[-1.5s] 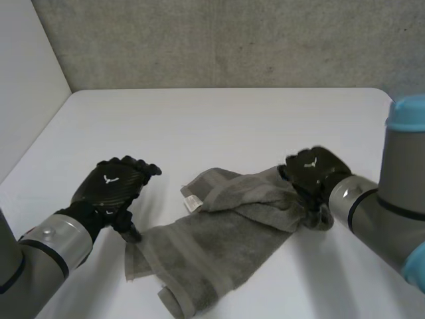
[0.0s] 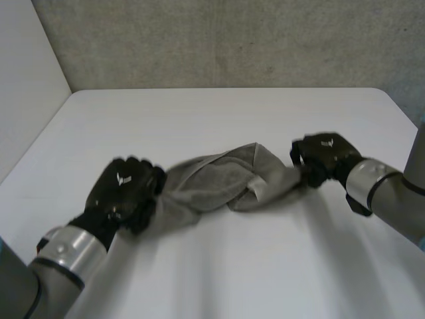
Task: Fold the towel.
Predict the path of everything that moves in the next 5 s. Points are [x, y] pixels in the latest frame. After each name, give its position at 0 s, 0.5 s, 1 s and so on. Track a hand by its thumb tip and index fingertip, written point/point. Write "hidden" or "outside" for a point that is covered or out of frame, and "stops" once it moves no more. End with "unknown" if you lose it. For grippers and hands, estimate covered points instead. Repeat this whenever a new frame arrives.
gray towel: [216, 186] [224, 211] [224, 211] [224, 211] [224, 212] [224, 213] [224, 213] [224, 213] [225, 212] [227, 211] [228, 210]
left hand: [141, 226]/[158, 191] [125, 227]/[151, 163] [144, 223]/[160, 173] [147, 253]/[158, 212] [148, 251]/[158, 225] [144, 255]/[156, 224] [141, 266]/[158, 206] [143, 260]/[160, 202] [146, 251]/[163, 197] [157, 231]/[171, 190] [168, 212]/[179, 182]
right hand: [309, 183]/[297, 165] [347, 211]/[318, 167] [299, 238]/[258, 193] [298, 255]/[260, 206] [298, 253]/[262, 205] [299, 254]/[261, 205] [299, 256]/[261, 207] [299, 257]/[262, 209] [300, 258]/[263, 211] stops

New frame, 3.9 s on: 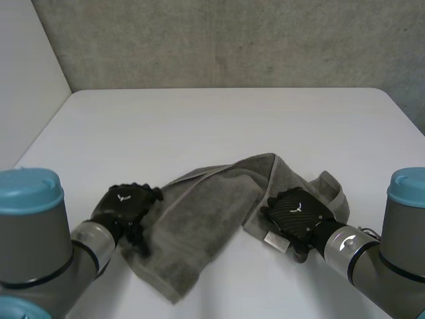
gray towel: [224, 213] [226, 212] [228, 211] [227, 209] [230, 200] [258, 175] [252, 200] [249, 209] [254, 174] [231, 123] [225, 134]
left hand: [144, 255]/[161, 199] [155, 235]/[170, 191] [166, 216]/[178, 184] [168, 199]/[179, 172] [152, 176]/[165, 149] [121, 123]/[136, 89] [153, 206]/[168, 158] [165, 228]/[177, 193] [156, 175]/[167, 151] [137, 98]/[146, 82] [142, 167]/[150, 151]
right hand: [300, 259]/[263, 211] [301, 258]/[264, 210] [302, 257]/[266, 209] [305, 248]/[272, 205] [317, 207]/[295, 176] [371, 107]/[353, 72] [349, 156]/[326, 127] [340, 179]/[314, 151] [366, 131]/[334, 96] [335, 68]/[315, 36] [318, 127]/[301, 95]

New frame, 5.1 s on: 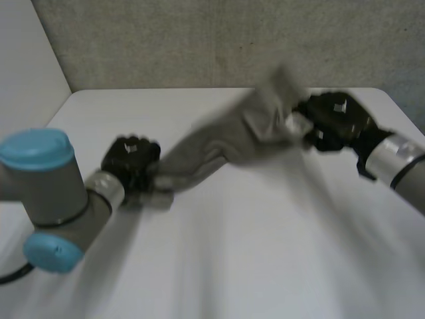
gray towel: [226, 140] [226, 154] [226, 166] [226, 166] [228, 161] [237, 138] [227, 159] [212, 121] [225, 162] [232, 187] [232, 187]
left hand: [145, 187]/[153, 171] [144, 196]/[155, 177] [145, 202]/[156, 180] [150, 203]/[156, 172] [148, 189]/[152, 153] [120, 115]/[128, 89] [117, 142]/[127, 125] [114, 131]/[124, 114] [120, 174]/[139, 136] [121, 208]/[140, 160] [115, 223]/[129, 176]
right hand: [316, 145]/[299, 113] [318, 178]/[297, 147] [319, 204]/[296, 175] [319, 206]/[295, 177] [328, 188]/[307, 157] [376, 91]/[365, 53] [360, 116]/[342, 86] [332, 110]/[315, 77] [337, 170]/[310, 118] [330, 227]/[299, 171] [310, 269]/[282, 222]

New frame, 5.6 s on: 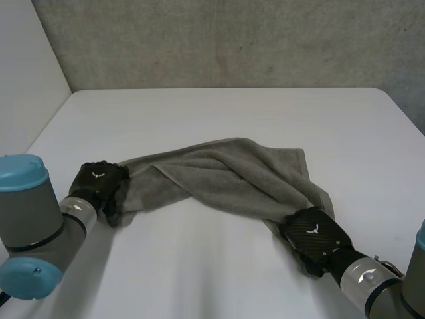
gray towel: [232, 187] [231, 186] [230, 184] [227, 183] [225, 183] [223, 183] [224, 185] [233, 175] [244, 144] [220, 63] [215, 136]
left hand: [114, 224]/[127, 178] [114, 224]/[127, 178] [114, 225]/[127, 179] [112, 217]/[128, 169] [110, 203]/[129, 154] [109, 195]/[130, 149] [116, 207]/[128, 189] [103, 166]/[113, 147] [86, 108]/[96, 88] outside [112, 153]/[122, 134]
right hand: [310, 270]/[283, 234] [315, 262]/[290, 228] [320, 254]/[296, 222] [332, 240]/[311, 210] [348, 222]/[331, 194] [362, 209]/[346, 182] [360, 211]/[345, 185] [375, 168]/[360, 145] [396, 81]/[379, 62] outside [328, 157]/[310, 134]

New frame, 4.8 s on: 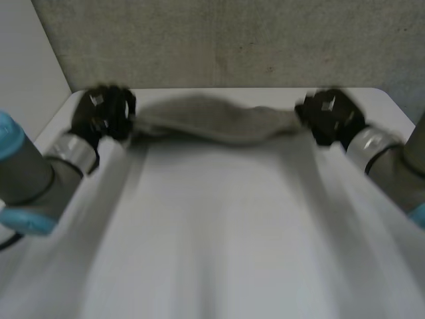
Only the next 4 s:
gray towel: [212, 121] [219, 158] [239, 176] [238, 176] [236, 175] [236, 175] [252, 178] [273, 181] [289, 184]
left hand: [122, 135]/[131, 117] [97, 181]/[107, 160] [84, 197]/[97, 173] [109, 169]/[118, 152] [122, 166]/[137, 121] [131, 184]/[143, 129] [128, 192]/[142, 135] [124, 195]/[139, 139] [120, 198]/[136, 142]
right hand: [319, 140]/[301, 117] [341, 183]/[323, 159] [407, 174]/[387, 152] [352, 153]/[336, 134] [333, 148]/[317, 110] [351, 184]/[328, 137] outside outside outside

